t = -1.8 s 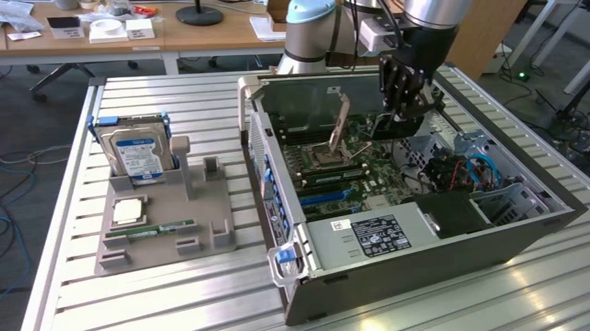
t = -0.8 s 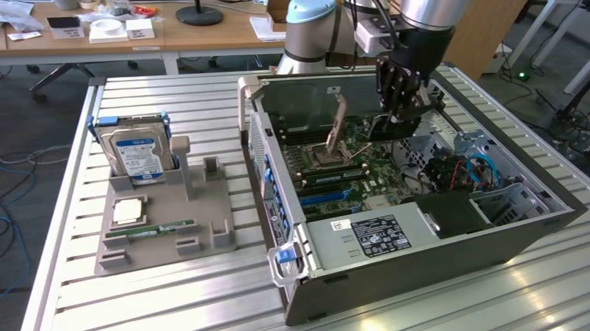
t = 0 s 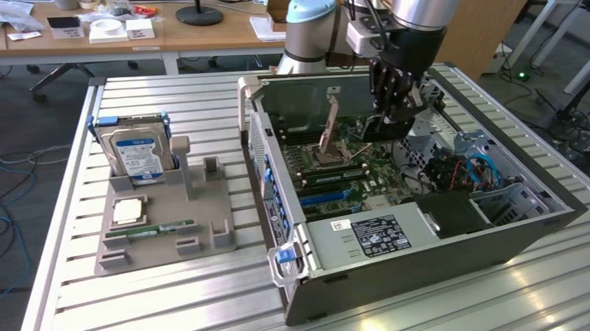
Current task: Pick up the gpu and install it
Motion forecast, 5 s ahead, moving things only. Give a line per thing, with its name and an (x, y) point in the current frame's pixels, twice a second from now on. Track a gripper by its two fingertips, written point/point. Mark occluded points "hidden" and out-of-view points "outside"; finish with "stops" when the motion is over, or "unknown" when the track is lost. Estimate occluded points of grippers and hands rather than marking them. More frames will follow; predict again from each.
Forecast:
black graphics card with metal bracket: (371, 127) (368, 129) (366, 132) (364, 134) (364, 137) (362, 141) (360, 144) (358, 147) (356, 149) (354, 151) (353, 153)
gripper: (376, 123)/(380, 129) (373, 123)/(377, 130) (371, 126)/(375, 132) (370, 129)/(374, 136) (371, 133)/(375, 139) (368, 136)/(372, 143) (366, 140)/(370, 147) (364, 142)/(368, 149) (363, 145)/(367, 151) stops

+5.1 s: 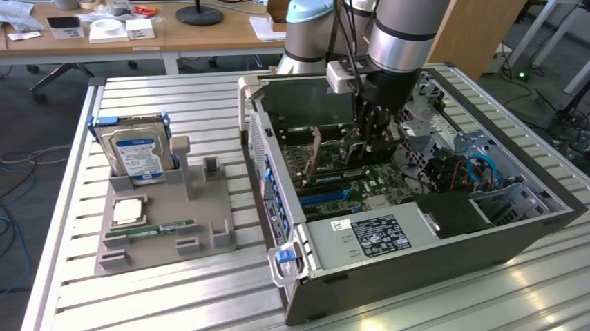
black graphics card with metal bracket: (353, 154) (352, 156) (350, 158) (349, 160) (347, 161) (345, 163) (344, 165) (342, 166) (341, 168) stops
gripper: (360, 148)/(363, 155) (358, 151)/(362, 157) (357, 153)/(360, 160) (355, 155)/(359, 162) (353, 156)/(357, 163) (352, 158)/(355, 165) (350, 160)/(353, 167) (348, 161)/(352, 168) (346, 162)/(350, 169) stops

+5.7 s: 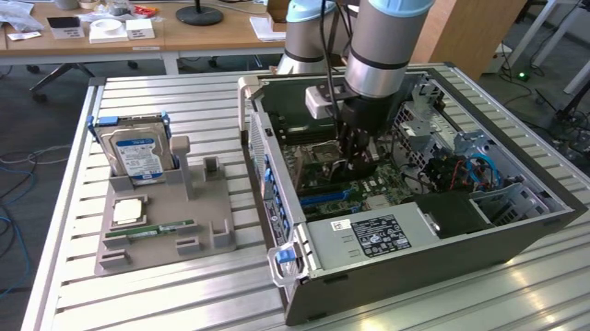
gripper: (342, 164)/(346, 171) (341, 165)/(345, 172) (340, 166)/(344, 173) (340, 167)/(343, 174) (339, 167)/(342, 174) (338, 168)/(341, 175) (337, 169)/(340, 176) (336, 169)/(340, 176) stops

